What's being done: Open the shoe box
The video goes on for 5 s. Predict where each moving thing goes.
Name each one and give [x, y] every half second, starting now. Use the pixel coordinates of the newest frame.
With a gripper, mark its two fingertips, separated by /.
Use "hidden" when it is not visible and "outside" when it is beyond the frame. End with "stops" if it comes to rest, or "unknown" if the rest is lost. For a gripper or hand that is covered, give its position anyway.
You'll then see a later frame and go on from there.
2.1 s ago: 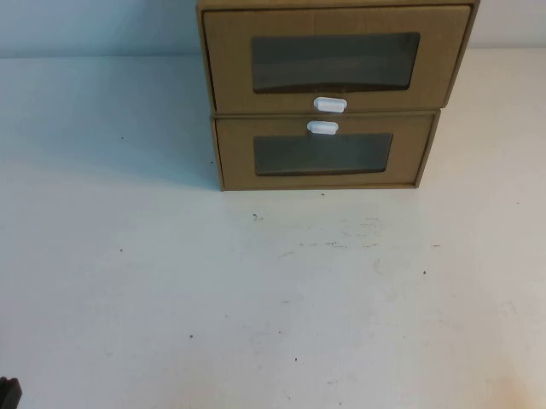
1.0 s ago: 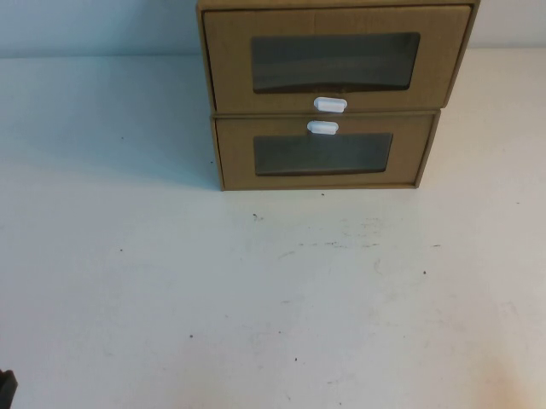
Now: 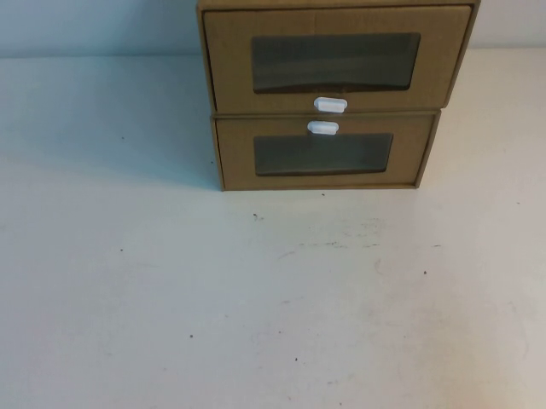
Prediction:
brown cardboard shoe box drawer with window and white handle: [336, 60] [336, 60] [336, 60] [336, 60] [336, 60] [337, 62] [339, 69] [339, 70] stops
left gripper: outside outside outside outside outside outside [263, 0]/[265, 6] [270, 1]/[272, 7] [277, 1]/[280, 9] [289, 2]/[291, 9] [299, 1]/[301, 7]
right gripper: outside outside outside outside [395, 147]/[409, 96] [357, 139]/[365, 96] [334, 149]/[339, 120] [334, 139]/[338, 113] [334, 128]/[338, 106] [334, 120]/[337, 103] [335, 121]/[338, 106]

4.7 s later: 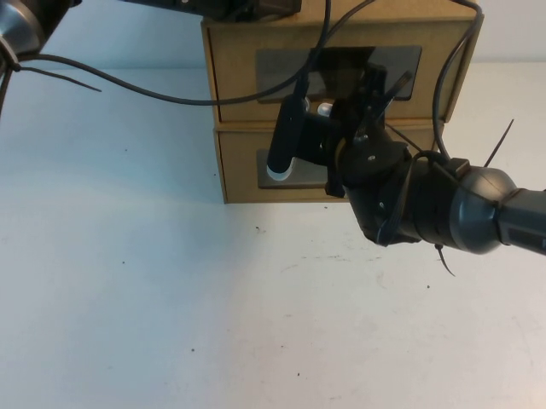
brown cardboard shoe box drawer with window and white handle: [340, 72] [341, 75] [349, 101] [355, 122] [353, 122] stops
left gripper: [297, 2]/[299, 9] [300, 0]/[302, 6] [278, 0]/[276, 5] [260, 0]/[256, 3] [256, 0]/[252, 3] outside outside outside outside outside outside
right gripper: [334, 118]/[336, 103] [335, 123]/[339, 108] [343, 183]/[347, 168] [349, 232]/[353, 217] [347, 238]/[353, 215] [337, 202]/[363, 156] [441, 171]/[475, 123] outside outside outside outside

